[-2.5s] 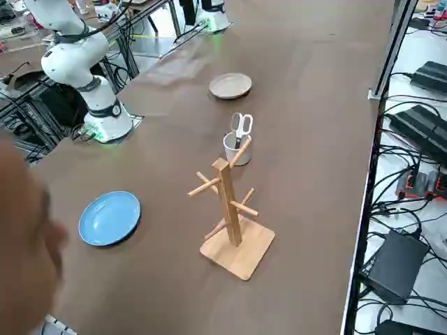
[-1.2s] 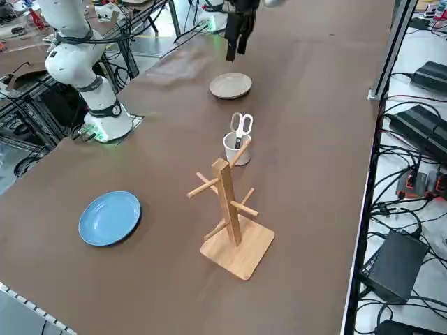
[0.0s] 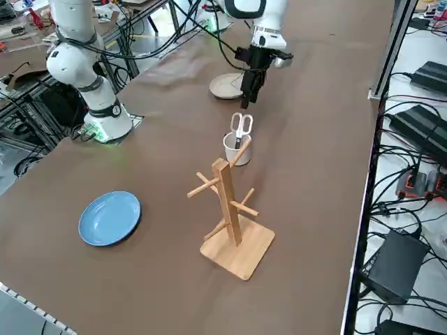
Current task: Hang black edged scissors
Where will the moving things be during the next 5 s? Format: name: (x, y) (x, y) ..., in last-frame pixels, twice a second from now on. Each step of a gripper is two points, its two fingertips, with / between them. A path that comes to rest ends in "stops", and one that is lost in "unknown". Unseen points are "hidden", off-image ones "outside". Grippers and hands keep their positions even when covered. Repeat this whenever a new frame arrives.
white-handled scissors with black blades: (240, 134) (240, 134) (240, 134) (240, 134) (240, 134) (241, 134) (240, 130) (240, 124) (239, 119) (241, 117) (242, 114)
gripper: (244, 107)/(253, 102) (239, 117)/(248, 112) (237, 120)/(244, 116) (236, 122)/(242, 119) (237, 122)/(241, 121) (238, 122)/(240, 122) (238, 122)/(239, 122) (236, 117)/(238, 116) (238, 102)/(239, 101) (244, 85)/(246, 84) (237, 94)/(240, 93)

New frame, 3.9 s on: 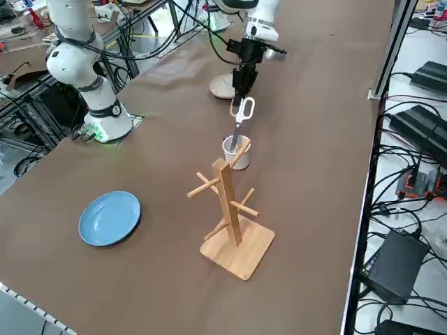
white-handled scissors with black blades: (239, 120) (240, 117) (242, 114) (243, 112) (248, 117) (252, 124) (251, 135) (248, 144) (239, 149) (231, 154) (227, 159)
gripper: (237, 106)/(238, 106) (244, 87)/(246, 86) (238, 93)/(241, 91) (236, 95)/(239, 93) (241, 95)/(244, 92) (243, 109)/(247, 106) (242, 120)/(245, 117) (239, 128)/(243, 125) (232, 132)/(235, 129) (221, 137)/(224, 134) (215, 148)/(219, 145)

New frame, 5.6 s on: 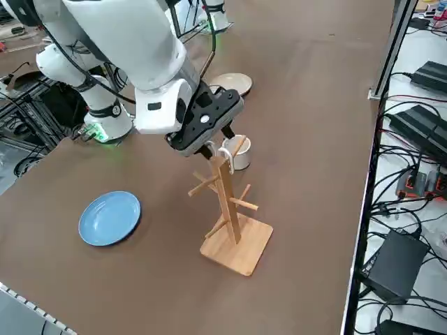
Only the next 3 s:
white-handled scissors with black blades: (226, 164) (232, 174) stops
gripper: (208, 156)/(228, 138) (208, 149)/(238, 121) (215, 114)/(243, 89) (209, 68)/(234, 48) (203, 51)/(226, 35) (196, 41)/(214, 27) (194, 32)/(212, 18)

